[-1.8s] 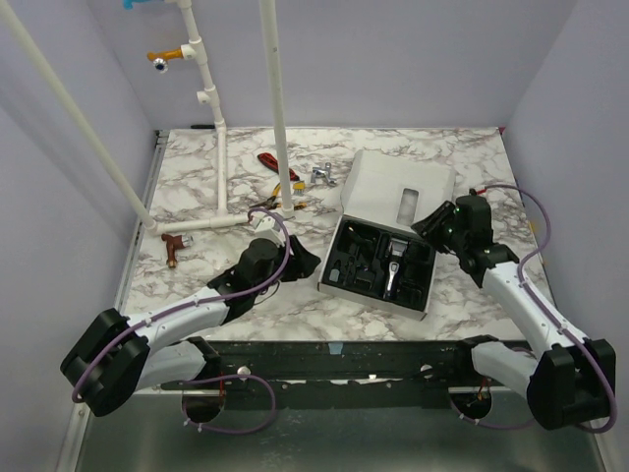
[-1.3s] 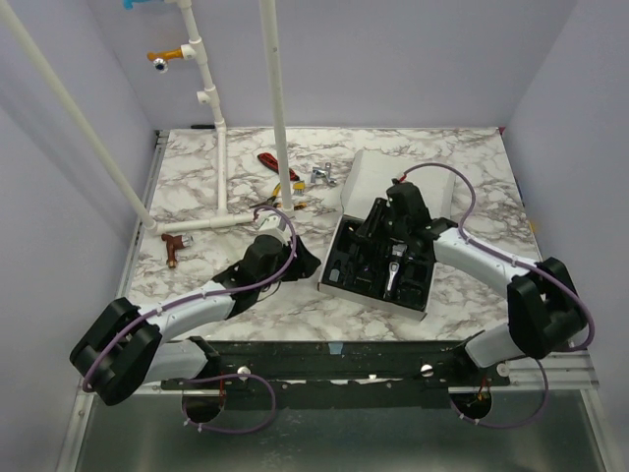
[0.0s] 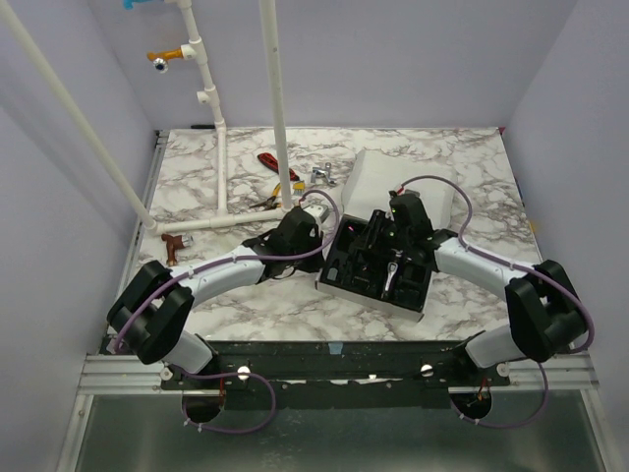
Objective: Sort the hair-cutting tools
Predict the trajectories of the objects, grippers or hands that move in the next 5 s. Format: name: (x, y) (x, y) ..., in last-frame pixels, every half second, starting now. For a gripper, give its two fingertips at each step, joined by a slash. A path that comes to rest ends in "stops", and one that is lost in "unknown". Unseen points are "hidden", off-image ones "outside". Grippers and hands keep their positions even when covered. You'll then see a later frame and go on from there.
white hair clipper kit box with black tray: (386, 234) (389, 241) (392, 249) (393, 253) (394, 254) (394, 254) (394, 254) (396, 255) (401, 258) (406, 261) (410, 259)
robot's left gripper: (323, 263)/(323, 263) (315, 265)/(315, 265) (320, 273)/(320, 273) (324, 276)/(324, 276) (324, 276)/(324, 276) (324, 276)/(324, 276) (323, 275)/(323, 275) (324, 276)/(324, 276) (324, 276)/(324, 276) (323, 270)/(323, 270) (330, 251)/(330, 251)
robot's right gripper: (353, 245)/(362, 248) (353, 240)/(362, 243) (351, 248)/(359, 250) (348, 253)/(358, 254) (344, 258)/(359, 256) (344, 259)/(360, 255) (348, 256)/(355, 254) (357, 251)/(357, 251) (357, 253)/(365, 251) (354, 260)/(364, 257) (362, 251)/(373, 250)

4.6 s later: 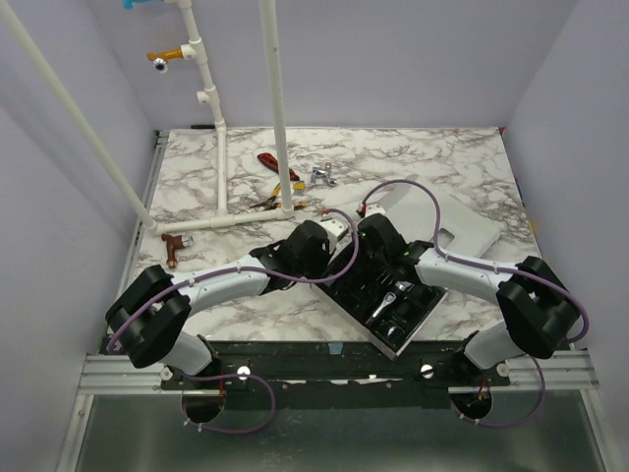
robot's left gripper: (325, 266)/(325, 266) (326, 246)/(332, 250) (316, 246)/(331, 251) (315, 276)/(329, 277) (309, 255)/(320, 256) (305, 241)/(316, 241) (306, 258)/(317, 258) (310, 262)/(322, 262) stops
robot's right gripper: (355, 260)/(365, 258) (363, 249)/(375, 247) (366, 238)/(383, 238) (370, 234)/(387, 236) (370, 240)/(387, 242) (375, 242)/(392, 244) (370, 238)/(386, 238) (366, 240)/(383, 239) (364, 232)/(381, 231) (365, 240)/(380, 239) (361, 238)/(378, 237)

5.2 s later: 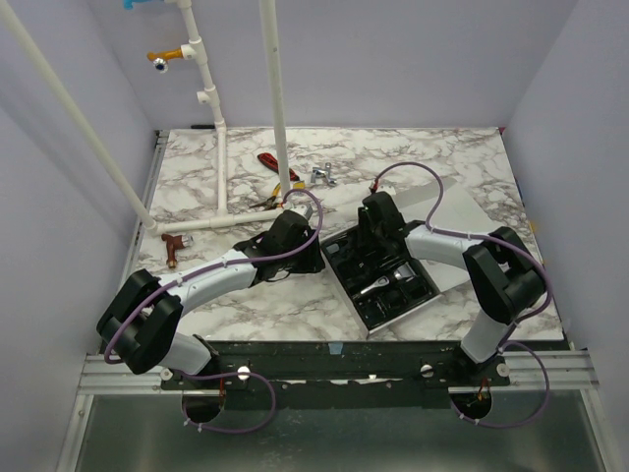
robot's right gripper: (360, 237)/(375, 236) (365, 237)/(372, 237) (374, 239)/(374, 239) (367, 241)/(376, 240) (361, 249)/(379, 247) (358, 245)/(373, 244) (356, 241)/(369, 241) (360, 243)/(372, 242) (374, 246)/(374, 246) (367, 252)/(381, 251) (361, 254)/(380, 252)

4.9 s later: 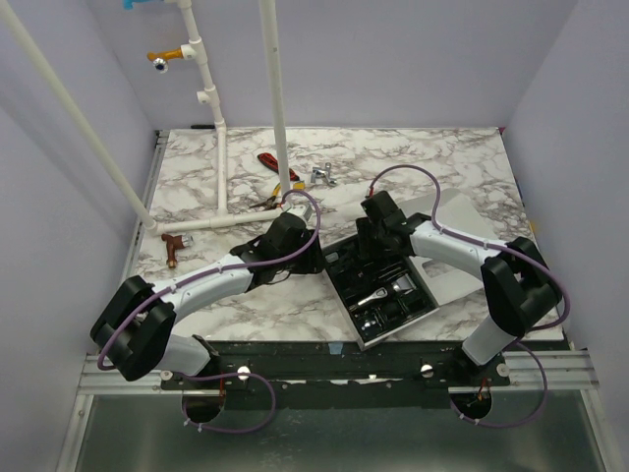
white hair clipper kit box with black tray: (410, 265) (407, 261) (405, 257) (404, 256) stops
bundled black cable: hidden hidden (366, 243) (366, 243) (366, 243) (364, 242) (363, 241) (363, 241) (363, 241) (352, 240) (340, 240)
robot's left gripper: (314, 263)/(326, 263) (316, 265)/(328, 266) (317, 264)/(329, 265) (317, 265)/(329, 266) (317, 265)/(329, 265) (316, 265)/(328, 265) (315, 265)/(327, 265) (316, 265)/(327, 265) (315, 266)/(327, 266) (315, 266)/(326, 266) (294, 263)/(307, 262)
robot's right gripper: (362, 254)/(380, 252) (360, 254)/(375, 252) (368, 245)/(373, 245) (367, 238)/(378, 238) (364, 239)/(374, 241) (361, 236)/(371, 238) (360, 232)/(370, 234) (365, 240)/(375, 241) (375, 241)/(377, 241) (386, 218)/(388, 219) (349, 239)/(351, 238)

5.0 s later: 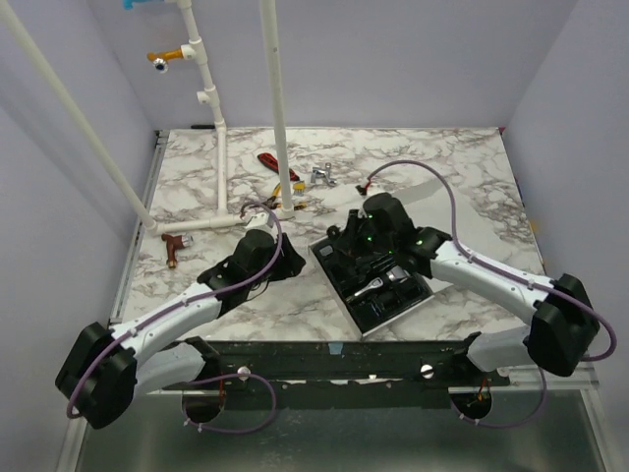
bundled black cable: (339, 240) (313, 268) (297, 284) stops
robot's left gripper: (291, 263)/(305, 260) (264, 269)/(278, 263) (277, 271)/(292, 266) (307, 260)/(320, 257) (313, 263)/(324, 261) stops
robot's right gripper: (339, 242)/(341, 242) (295, 277)/(299, 276) (329, 229)/(345, 228) (366, 238)/(381, 242) (359, 239)/(371, 242) (357, 240)/(361, 242) (358, 236)/(358, 236) (357, 240)/(368, 244) (351, 241)/(361, 245) (353, 242)/(355, 243) (357, 237)/(357, 237)

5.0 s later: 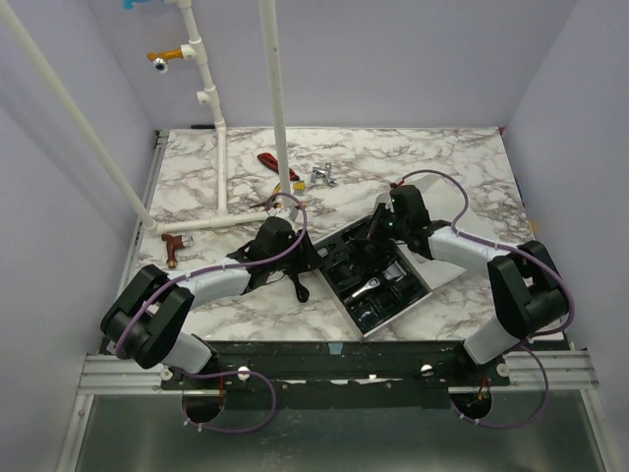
robot's left gripper: (313, 263)/(324, 261) (313, 263)/(324, 261) (315, 263)/(326, 261) (317, 260)/(328, 259) (317, 260)/(327, 259) (317, 261)/(328, 260) (318, 261)/(329, 260) (318, 262)/(329, 261) (318, 262)/(329, 261) (318, 262)/(329, 261) (313, 249)/(325, 248)
robot's right gripper: (357, 237)/(357, 237) (357, 237)/(372, 243) (351, 237)/(365, 243) (356, 239)/(361, 241) (360, 234)/(371, 239) (359, 234)/(377, 238) (361, 232)/(381, 233) (359, 234)/(378, 234) (361, 234)/(375, 234) (365, 228)/(379, 228) (357, 231)/(370, 230)

